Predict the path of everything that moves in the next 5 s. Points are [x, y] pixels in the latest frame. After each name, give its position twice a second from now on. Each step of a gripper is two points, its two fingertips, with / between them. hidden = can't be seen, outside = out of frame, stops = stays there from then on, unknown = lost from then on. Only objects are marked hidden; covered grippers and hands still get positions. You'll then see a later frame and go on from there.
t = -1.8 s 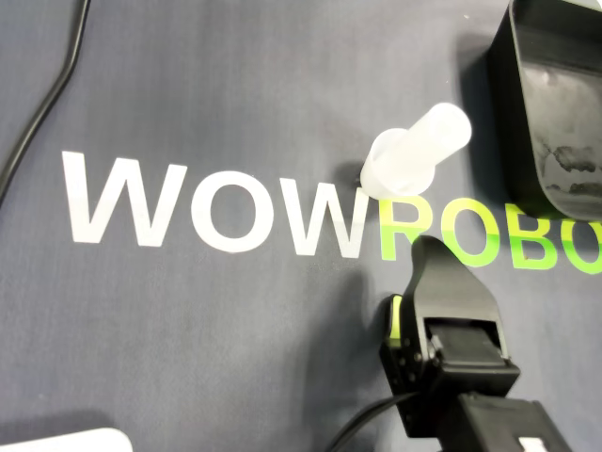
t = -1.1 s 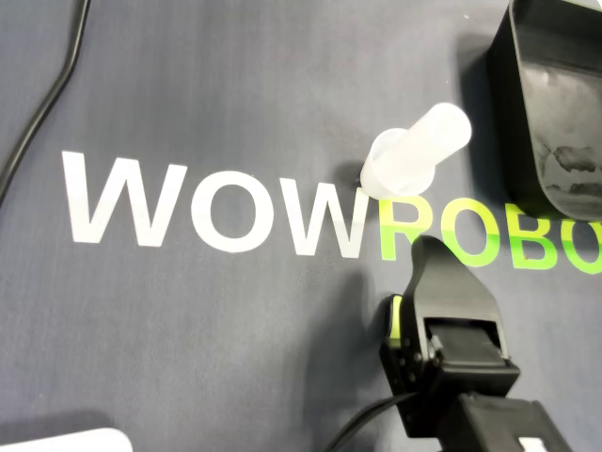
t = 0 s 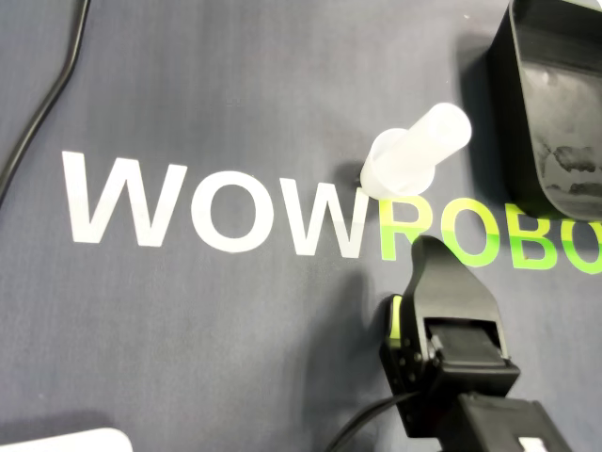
gripper: [396, 264]/[388, 297] [396, 264]/[388, 297] [396, 264]/[388, 297] [396, 264]/[388, 297] [396, 264]/[388, 297] [396, 264]/[388, 297] [396, 264]/[388, 297] [398, 264]/[389, 297] [409, 235]/[399, 270] [439, 172]/[436, 210] [444, 140]/[483, 157]

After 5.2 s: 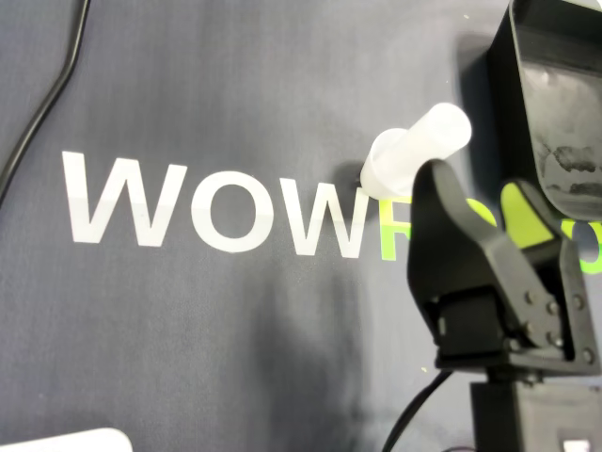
gripper: [422, 168]/[467, 178] [481, 50]/[539, 63] [454, 117]/[504, 129] [441, 118]/[485, 131] [414, 113]/[456, 124] [391, 101]/[433, 108] [380, 110]/[420, 117] [380, 115]/[418, 121] [387, 116]/[413, 120] [385, 118]/[402, 120] [387, 117]/[394, 118]

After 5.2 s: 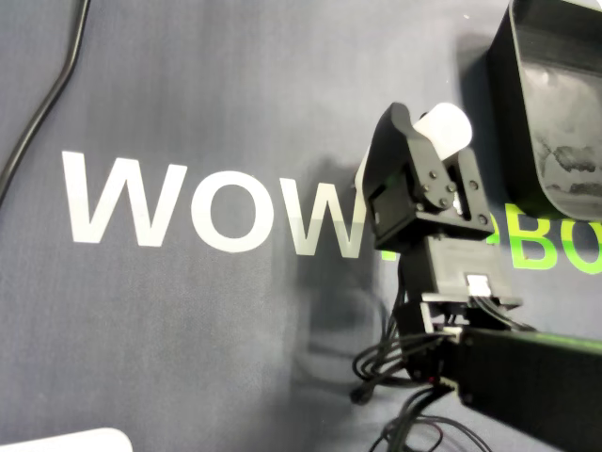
white plastic tube: [420, 145] [425, 136] [457, 116] [524, 74] [594, 24] hidden hidden hidden hidden hidden hidden
gripper: [386, 113]/[393, 114] [387, 103]/[394, 105] [426, 59]/[434, 61] outside/[525, 1] outside outside outside outside outside outside outside

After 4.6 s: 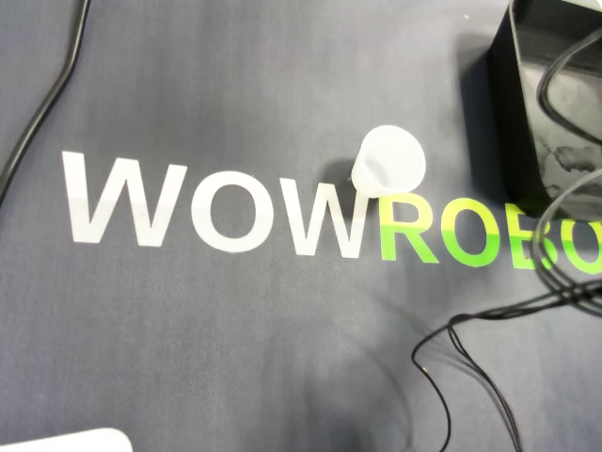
white plastic tube: hidden hidden [536, 58] [491, 109] [470, 83] [448, 96] [431, 112] [416, 129] [412, 138] stops
gripper: outside outside outside [433, 68]/[442, 70] [421, 38]/[430, 38] [401, 58]/[409, 58] [389, 72]/[397, 72] [373, 100]/[384, 100] [375, 58]/[408, 61] outside [434, 135]/[441, 159]

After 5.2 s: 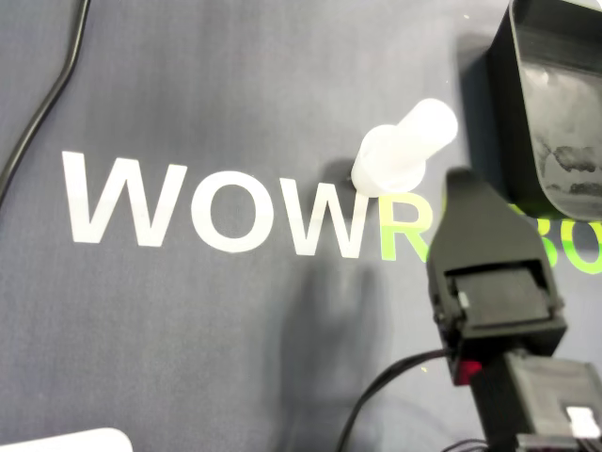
gripper: [429, 190]/[429, 214] [391, 269]/[391, 292] [397, 264]/[389, 296] stops

